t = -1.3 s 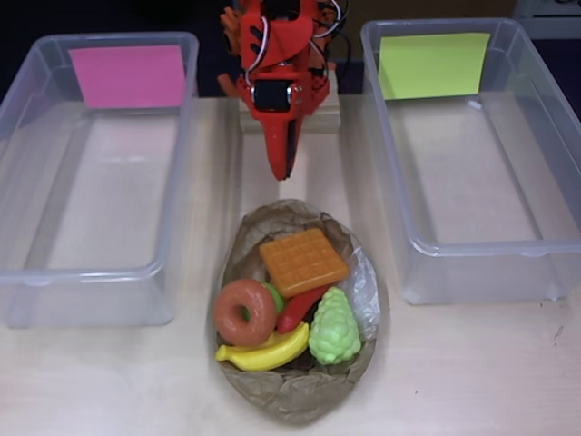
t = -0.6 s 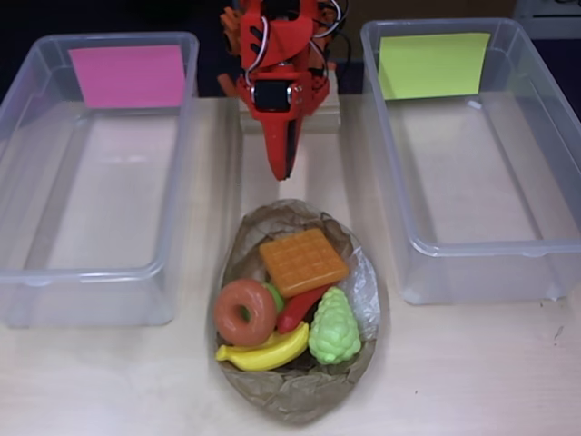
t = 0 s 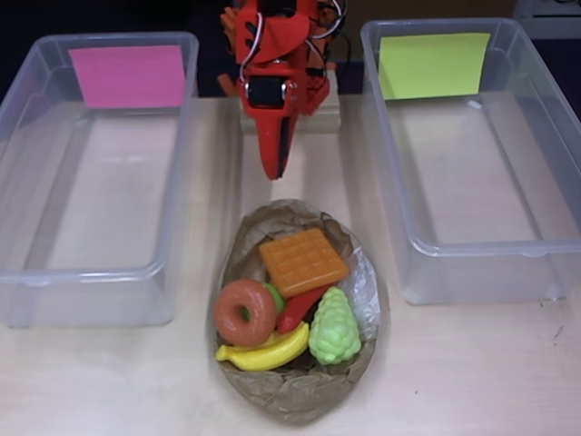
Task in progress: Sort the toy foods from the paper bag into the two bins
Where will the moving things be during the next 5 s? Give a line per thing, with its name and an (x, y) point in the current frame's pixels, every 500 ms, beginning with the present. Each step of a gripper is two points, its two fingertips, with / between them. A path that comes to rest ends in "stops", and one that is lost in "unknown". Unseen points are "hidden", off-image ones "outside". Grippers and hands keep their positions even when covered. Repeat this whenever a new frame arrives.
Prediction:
brown toy donut: (245, 312) (245, 312) (245, 312) (245, 312) (247, 311) (264, 294) (328, 220) (462, 118) (518, 91) (481, 140) (482, 158)
gripper: (277, 178)/(277, 178) (275, 142)/(275, 142) (277, 229)/(256, 273) (280, 259)/(256, 311) (271, 280)/(250, 315) (267, 284)/(261, 297) (337, 198)/(332, 208) (499, 89)/(495, 96) (530, 64)/(523, 85) (511, 78)/(515, 104) (386, 207)/(385, 231)

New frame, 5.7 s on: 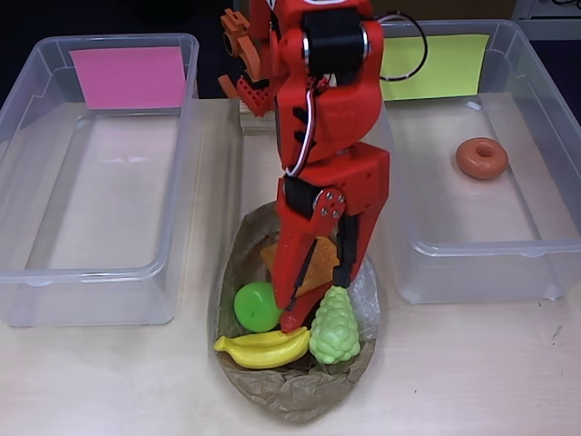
light green toy grapes: (334, 328) (334, 328) (334, 328) (327, 343) (334, 343) (336, 312) (289, 247) (177, 156) (88, 95) (87, 157) (71, 193)
gripper: (345, 289)/(300, 309) (370, 328)/(333, 336) (379, 305)/(312, 298) (358, 344)/(309, 352) (363, 344)/(324, 353) (358, 312)/(338, 316) (332, 253)/(309, 257) (201, 128)/(177, 126) (103, 92)/(74, 83) (98, 147)/(56, 135) (105, 156)/(43, 141)

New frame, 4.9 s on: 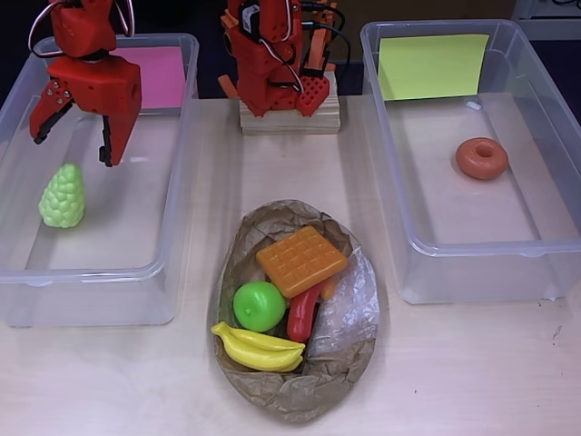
light green toy grapes: (64, 197) (102, 179) (117, 172) stops
orange toy waffle: (301, 262) (301, 262) (301, 262) (301, 262) (301, 262) (301, 262) (299, 260) (299, 261) (302, 265) (297, 268) (290, 261)
red toy chili pepper: (305, 305) (305, 305) (305, 305) (305, 305) (305, 305) (305, 305) (305, 305) (305, 306) (307, 308) (315, 331) (312, 317)
gripper: (109, 162)/(48, 148) (82, 112)/(17, 89) (226, 195)/(183, 199) (306, 244)/(266, 258) (351, 251)/(294, 272) (352, 252)/(291, 277) (342, 253)/(276, 279) (344, 257)/(273, 284) (342, 265)/(286, 286) (336, 271)/(297, 286) (328, 240)/(298, 253)

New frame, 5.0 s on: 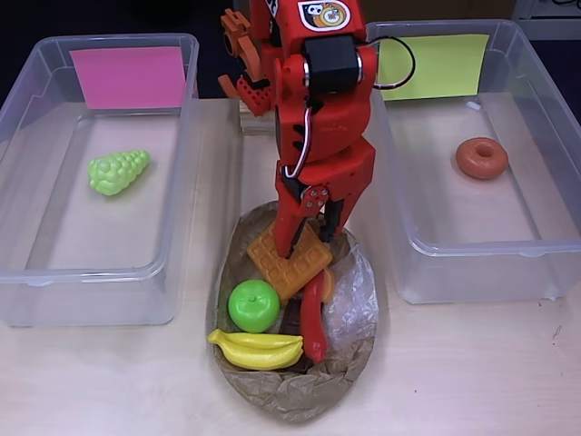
orange toy waffle: (290, 261) (284, 263) (273, 264) (266, 261) (281, 238) (296, 215) (372, 141) (481, 111) (428, 165) stops
green toy apple: (253, 305) (247, 305) (243, 304) (242, 305) (251, 306) (261, 306) stops
gripper: (328, 240)/(298, 253) (315, 248)/(283, 262) (286, 251)/(255, 264) (269, 253)/(246, 264) (263, 259)/(259, 260) (278, 224)/(275, 226) (382, 114)/(379, 115) (489, 93)/(486, 94) (495, 113)/(454, 116) (489, 130)/(448, 146) (333, 216)/(276, 233)

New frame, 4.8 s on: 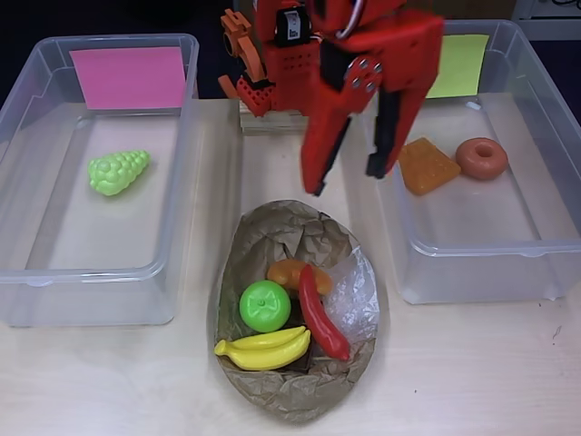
green toy apple: (265, 306) (265, 306) (265, 306) (264, 307) (260, 308) (267, 308) (274, 296) (296, 243) (219, 180) (126, 160) (71, 190)
gripper: (386, 174)/(339, 189) (314, 255)/(248, 276) (311, 287)/(247, 311) (303, 280)/(242, 302) (295, 292)/(236, 317) (296, 301)/(254, 321) (301, 293)/(270, 309) (325, 244)/(293, 262) (264, 158)/(230, 170) (136, 139)/(93, 139) (108, 143)/(36, 143)

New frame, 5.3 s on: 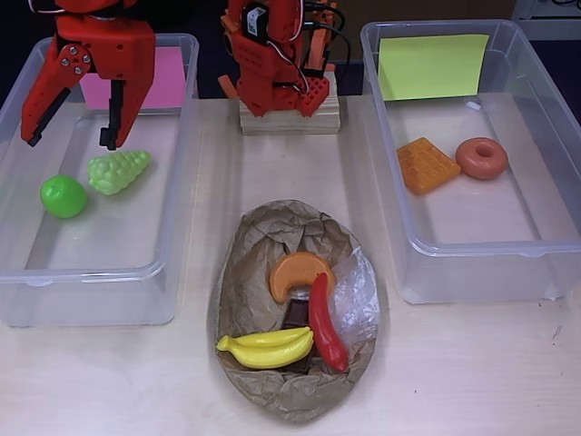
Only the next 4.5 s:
yellow toy bananas: (266, 349) (266, 349) (266, 349) (266, 349) (266, 349) (265, 350) (265, 349) (274, 326) (232, 268) (155, 189)
gripper: (112, 147)/(46, 148) (228, 184)/(193, 195) (299, 236)/(271, 250) (311, 292)/(268, 325) (309, 327)/(292, 375) (281, 319)/(271, 366) (281, 340)/(273, 383) (281, 325)/(276, 345) (283, 294)/(279, 307) (186, 200)/(175, 202)

